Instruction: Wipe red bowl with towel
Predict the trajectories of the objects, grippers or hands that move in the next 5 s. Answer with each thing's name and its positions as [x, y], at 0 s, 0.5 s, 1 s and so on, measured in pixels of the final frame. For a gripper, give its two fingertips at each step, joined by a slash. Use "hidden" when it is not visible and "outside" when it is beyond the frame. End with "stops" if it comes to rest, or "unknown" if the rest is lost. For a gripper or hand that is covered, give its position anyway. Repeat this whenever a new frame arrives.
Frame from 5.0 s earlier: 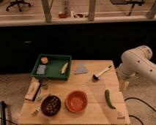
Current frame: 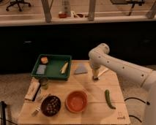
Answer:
robot's right gripper: [95, 77]/[89, 64] [95, 76]/[88, 63] [94, 75]/[88, 62] [94, 74]/[88, 62] [94, 74]/[88, 62] [94, 74]/[87, 62] [93, 74]/[87, 62] [92, 74]/[86, 62] [90, 73]/[83, 62] [88, 74]/[81, 64] [87, 75]/[79, 64]

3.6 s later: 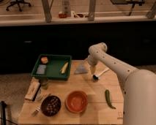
grey towel: [81, 69] [81, 69] [81, 69] [81, 69] [80, 70] [80, 71] [81, 71] [81, 72] [82, 73] [82, 74] [82, 75]
robot's right gripper: [92, 74]/[85, 62] [90, 73]/[83, 62] [88, 75]/[81, 64] [87, 75]/[79, 65] [85, 75]/[79, 67] [83, 73]/[81, 71] [83, 72]/[83, 71] [84, 70]/[83, 69] [85, 70]/[84, 69] stops

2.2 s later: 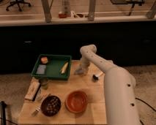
grey towel: [80, 70] [81, 71] [81, 72] [81, 73] [82, 74] [82, 74] [83, 75] [83, 76] [83, 77] [83, 79] [82, 83]
robot's right gripper: [84, 74]/[80, 69] [82, 72]/[82, 71] [83, 71]/[83, 70] [84, 70]/[83, 69] [85, 69]/[84, 69] [86, 70]/[85, 69] [86, 71]/[85, 70] [87, 73]/[86, 72] [88, 76]/[87, 75] [87, 80]/[86, 79] [86, 85]/[85, 84]

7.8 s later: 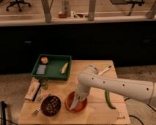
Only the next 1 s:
grey towel: [75, 102] [75, 104] [76, 105]

